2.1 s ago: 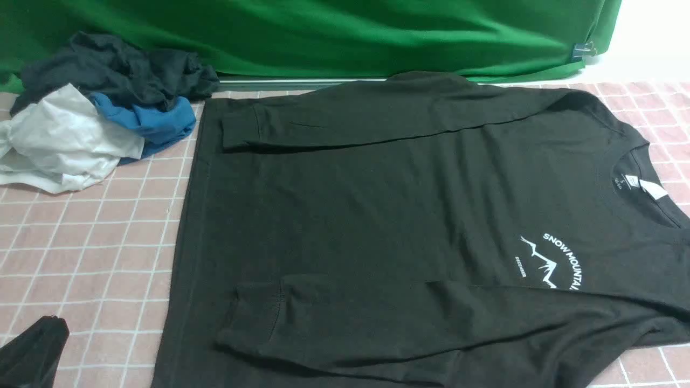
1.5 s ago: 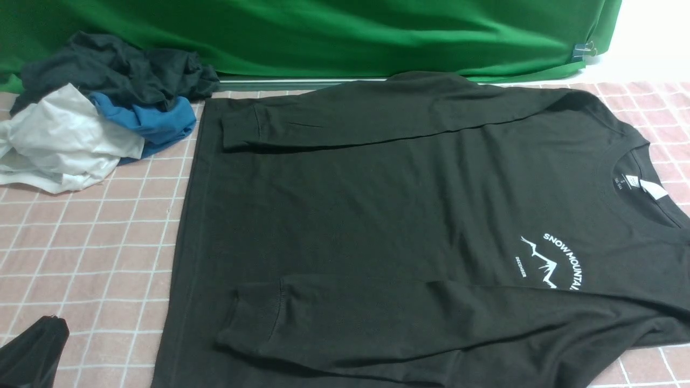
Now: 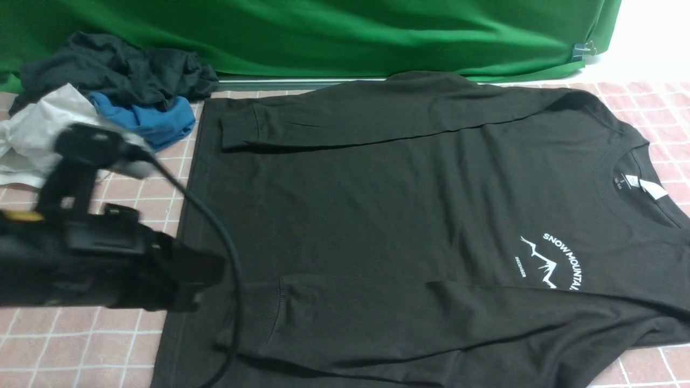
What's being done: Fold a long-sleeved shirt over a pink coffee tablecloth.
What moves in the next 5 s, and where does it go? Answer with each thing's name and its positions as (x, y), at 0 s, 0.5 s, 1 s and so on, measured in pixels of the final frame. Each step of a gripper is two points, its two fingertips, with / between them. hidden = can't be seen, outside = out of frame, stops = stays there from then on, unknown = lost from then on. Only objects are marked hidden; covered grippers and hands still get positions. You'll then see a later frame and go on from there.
robot's left gripper: (213, 266)/(214, 267) (301, 343)/(302, 345) (276, 287)/(277, 288) (238, 259)/(258, 280) (246, 282)/(259, 299) (242, 232)/(244, 234) (229, 175)/(232, 177) (216, 173)/(236, 193) (231, 117)/(233, 119) (238, 117)/(249, 145) (243, 127)/(249, 150)

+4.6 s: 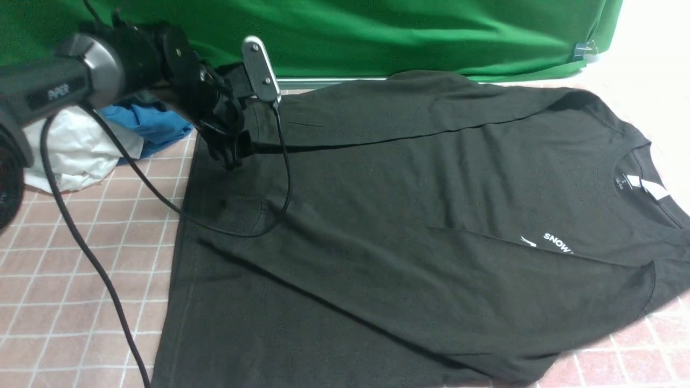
robot's left gripper: (239, 122)/(247, 152) (242, 126)/(248, 148) (245, 132)/(245, 134) (235, 138)/(236, 141) (231, 182)/(236, 202) (206, 233)/(218, 268) (179, 385)/outside (179, 373)/outside (172, 347)/(172, 352) (142, 337)/(143, 342) (139, 315)/(141, 320)
robot's right gripper: outside outside outside outside outside outside outside outside (688, 269)/outside (654, 308)/(670, 280) (644, 368)/(647, 321)

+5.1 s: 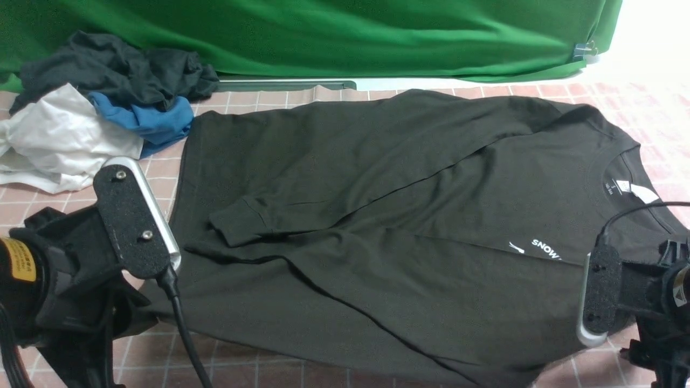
dark long-sleeved shirt: (412, 235) (413, 235) (413, 246) (412, 251) (410, 216) (408, 194) (412, 177) (410, 179) stops
robot's left gripper: (139, 314)/(141, 319) (142, 309)/(144, 314) (142, 309)/(144, 314) (125, 326)/(128, 331) (139, 211)/(143, 213) (161, 137)/(164, 139) (174, 119)/(177, 120) (165, 97)/(190, 109) (255, 138)/(256, 139) (265, 225)/(267, 225) (266, 224)/(267, 225)
robot's right gripper: (636, 359)/(639, 312) (619, 335)/(610, 292) (628, 325)/(627, 320) (678, 350)/(678, 346) (598, 222)/(600, 219) (572, 146)/(574, 144) (549, 116)/(552, 113) (528, 101)/(553, 87) (435, 184)/(436, 183) (424, 165)/(425, 165) (437, 94)/(439, 94)

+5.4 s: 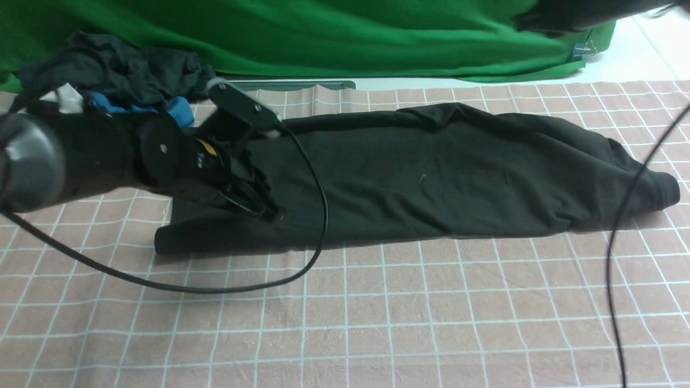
dark long-sleeved shirt: (406, 179) (406, 179) (406, 177) (406, 177) (406, 177) (406, 177) (407, 177) (408, 177) (408, 177) (409, 178) (466, 181)
robot's left gripper: (262, 192)/(263, 193) (265, 237)/(266, 237) (262, 228)/(263, 228) (305, 94)/(307, 95) (287, 157)/(289, 159) (279, 145)/(280, 146) (279, 147)/(280, 149) (278, 152)/(279, 153) (278, 143)/(280, 145) (273, 136)/(275, 138) (171, 114)/(173, 117)
robot's right gripper: (526, 30)/(533, 28) (492, 129)/(498, 127) (605, 56)/(613, 55) (610, 156)/(641, 155) (583, 151)/(609, 149) (581, 164)/(605, 162) (599, 141)/(601, 141) (601, 127)/(617, 124) (621, 169)/(663, 169) (622, 176)/(631, 176) outside

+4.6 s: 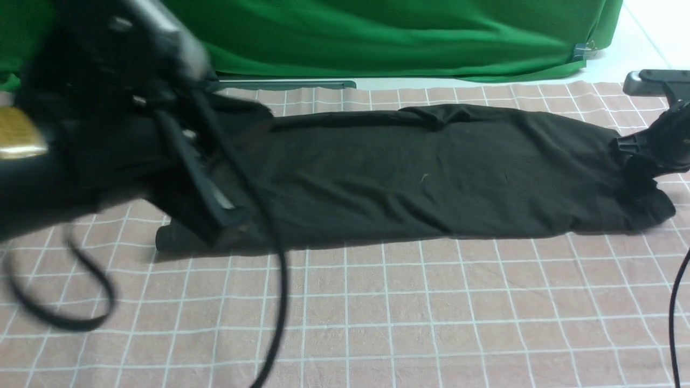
dark long-sleeved shirt: (410, 178) (480, 182) (426, 177) (377, 176) (369, 180) stops
robot's left gripper: (257, 115)/(259, 117) (166, 123)/(168, 126) (164, 134)/(166, 136) (166, 130)/(168, 132) (165, 129)/(167, 131) (166, 138)/(168, 140) (232, 137)/(234, 138) (287, 188)/(288, 188) (240, 213)/(241, 214) (195, 41)/(197, 42) (27, 200)/(30, 201)
robot's right gripper: (627, 176)/(633, 176) outside (490, 17)/(495, 19) (336, 52)/(341, 53) (293, 85)/(298, 86) (257, 82)/(290, 90) (445, 59)/(447, 58) (481, 161)/(482, 161) (468, 206)/(470, 206) (568, 118)/(572, 118) outside

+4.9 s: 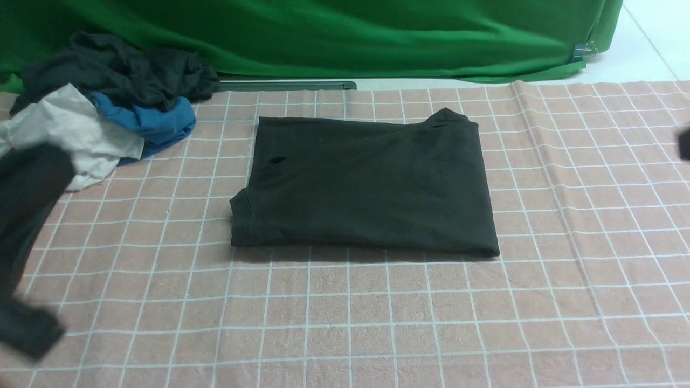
robot's left gripper: (54, 154)/(57, 155) (49, 247)/(52, 248) (53, 250)/(55, 252) (55, 252)/(57, 253) (55, 252)/(57, 253) (55, 252)/(57, 253) (55, 252)/(57, 253) (32, 271)/(35, 272) (64, 333)/(66, 334) stops
robot's right gripper: (687, 144)/outside outside outside outside outside outside outside outside outside stops

